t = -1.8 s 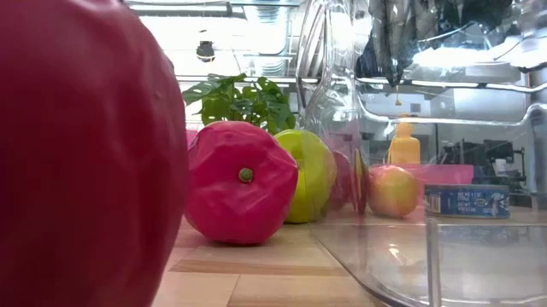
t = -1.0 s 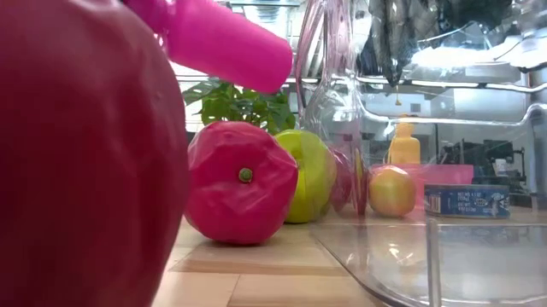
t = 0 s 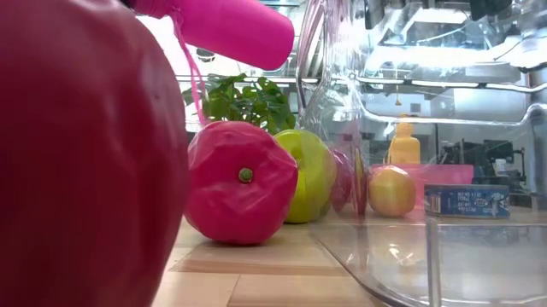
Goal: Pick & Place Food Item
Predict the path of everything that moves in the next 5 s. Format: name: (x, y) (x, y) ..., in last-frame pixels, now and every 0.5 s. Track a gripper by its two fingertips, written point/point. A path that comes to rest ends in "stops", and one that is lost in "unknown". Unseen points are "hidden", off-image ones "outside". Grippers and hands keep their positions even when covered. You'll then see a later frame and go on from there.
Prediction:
pink water bottle: (220, 25) (226, 32) (232, 39) (236, 41) (239, 39) stops
robot's left gripper: outside outside (164, 11)/(167, 4) (184, 20)/(187, 11) (183, 17)/(185, 10) (183, 17)/(185, 10) (183, 18)/(186, 9) (181, 13)/(183, 6) (181, 14)/(183, 6) (180, 16)/(183, 6) (179, 20)/(185, 0)
robot's right gripper: outside outside outside outside outside outside (196, 8)/outside (172, 29)/outside (182, 41)/outside (182, 33)/(185, 4) (182, 34)/(185, 4)

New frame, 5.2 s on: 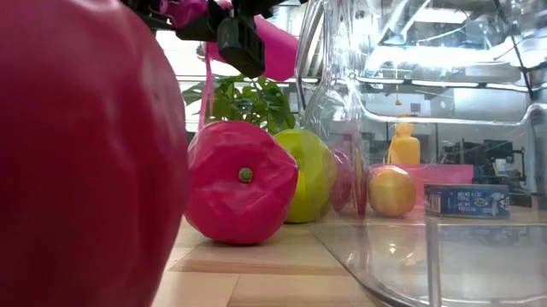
pink water bottle: (242, 36) (276, 19) (324, 5) hidden (444, 8) (446, 35) (448, 79) (444, 101) (443, 94) (438, 99) (428, 119)
robot's left gripper: (177, 24)/outside (170, 4)/outside outside outside outside outside outside outside outside stops
robot's right gripper: (182, 31)/(185, 1) (198, 19)/outside outside outside outside outside (400, 38)/(416, 37) (400, 63)/(418, 61) (399, 45)/(416, 50) (395, 56)/(414, 59) (391, 73)/(411, 75)

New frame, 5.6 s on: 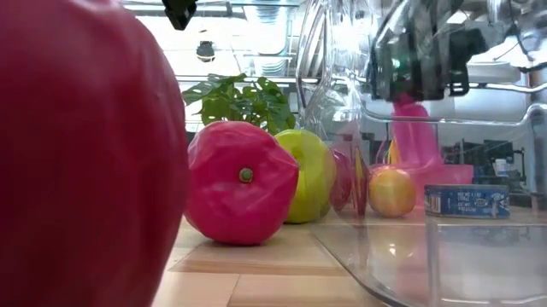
pink water bottle: (416, 143) (406, 157) (403, 159) (403, 159) (400, 159) (397, 159) (397, 159) stops
robot's right gripper: (386, 97)/(406, 97) (380, 114)/(401, 116) (378, 117)/(399, 119) (376, 118)/(400, 119) (370, 116)/(393, 112) (370, 115)/(393, 112) (369, 115)/(392, 111) (368, 115)/(391, 112) (368, 115)/(391, 112) (367, 115)/(391, 113) (365, 121)/(400, 117)

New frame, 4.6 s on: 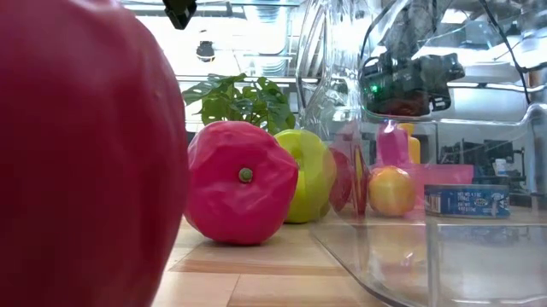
robot's right gripper: (367, 115)/(392, 112) (364, 117)/(400, 113) (363, 85)/(397, 78) (359, 49)/(390, 42) (355, 22)/(380, 19) outside outside outside outside outside outside

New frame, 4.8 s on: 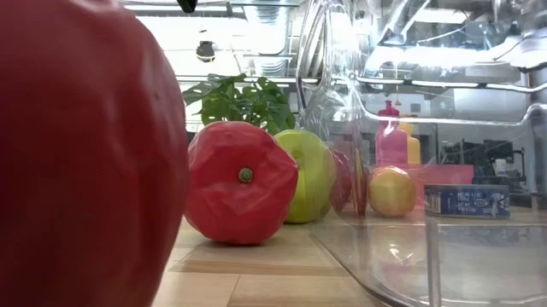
robot's left gripper: outside outside outside (228, 12)/outside (228, 14)/outside (228, 14)/outside (224, 18)/outside (219, 15)/outside outside outside (201, 28)/(185, 8)
robot's right gripper: outside outside (381, 3)/(382, 3) outside outside (410, 26)/(410, 26) (407, 47)/(407, 47) (387, 40)/(387, 40) (346, 36)/(346, 36) (442, 130)/(442, 130) (448, 129)/(448, 129)

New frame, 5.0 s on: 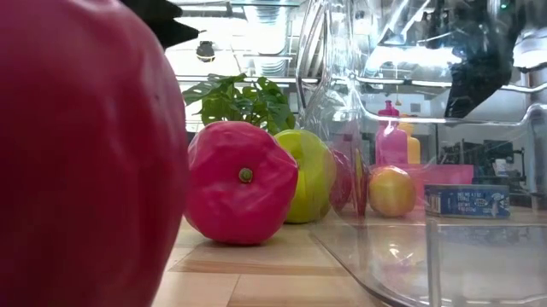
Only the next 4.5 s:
blue tuna can: (467, 201) (467, 201) (464, 201) (462, 201) (467, 196) (473, 188) (480, 179) (493, 178) (505, 178) (509, 179)
robot's left gripper: (199, 27)/(183, 7) (172, 18)/(160, 2) stops
robot's right gripper: (446, 128)/(446, 128) (456, 160)/(456, 160) (480, 183)/(480, 183) (478, 195)/(478, 195) (468, 181)/(468, 181) (473, 189)/(473, 189) (488, 196)/(488, 196) (508, 205)/(508, 205) (545, 216)/(545, 216) outside

